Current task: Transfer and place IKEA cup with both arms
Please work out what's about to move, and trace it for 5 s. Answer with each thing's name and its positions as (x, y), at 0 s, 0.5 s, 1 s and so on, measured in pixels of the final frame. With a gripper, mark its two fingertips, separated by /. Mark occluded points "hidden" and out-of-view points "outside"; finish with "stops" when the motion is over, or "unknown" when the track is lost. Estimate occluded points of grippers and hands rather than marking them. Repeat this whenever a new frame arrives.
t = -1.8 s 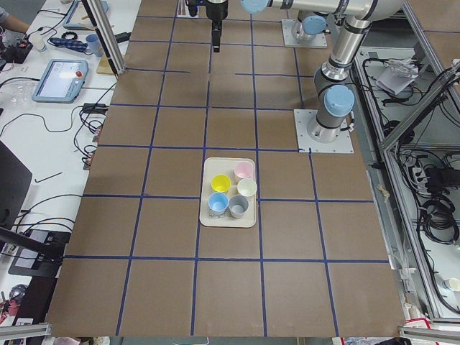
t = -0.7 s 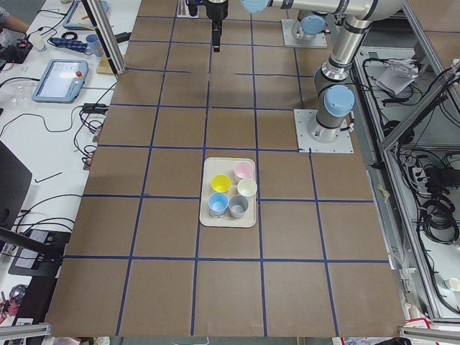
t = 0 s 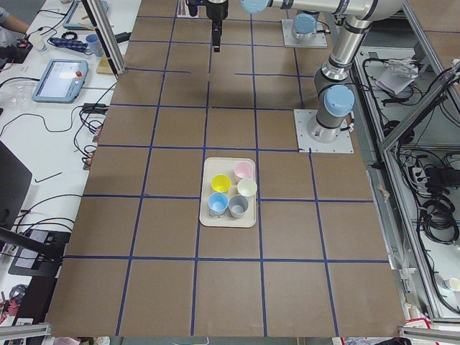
black two-finger gripper: (216, 52)/(216, 48) (217, 52)/(217, 48) (217, 52)/(217, 48) (217, 52)/(217, 48) (217, 52)/(217, 48) (217, 52)/(217, 48) (217, 52)/(217, 48) (217, 52)/(217, 48) (217, 49)/(218, 46) (218, 45)/(219, 42) (219, 41)/(220, 38)

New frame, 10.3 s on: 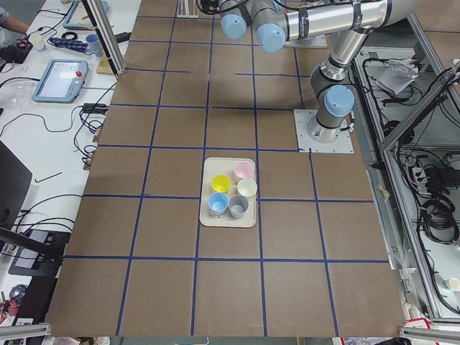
light blue cup: hidden hidden hidden hidden hidden hidden (229, 22) (226, 47) (220, 88) (216, 125) (215, 143)
black two-finger gripper: outside outside outside outside outside outside (229, 25)/(229, 22) (226, 48)/(226, 46) (220, 86)/(221, 83) (215, 121)/(216, 118) (215, 139)/(216, 136)

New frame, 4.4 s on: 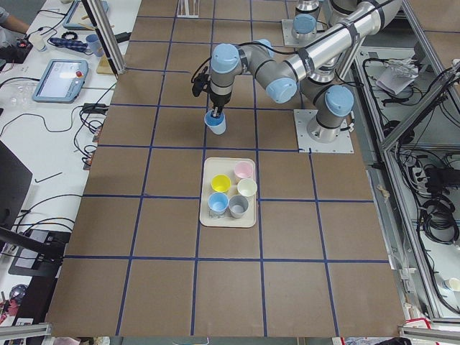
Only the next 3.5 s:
light blue cup: (216, 123) (215, 140) (215, 158) (217, 161) stops
black two-finger gripper: (215, 119)/(216, 116) (215, 137)/(216, 134) (214, 156)/(216, 152) (210, 149)/(213, 146) (205, 136)/(208, 132) (202, 79)/(203, 75) (208, 55)/(208, 51) (213, 49)/(213, 45)

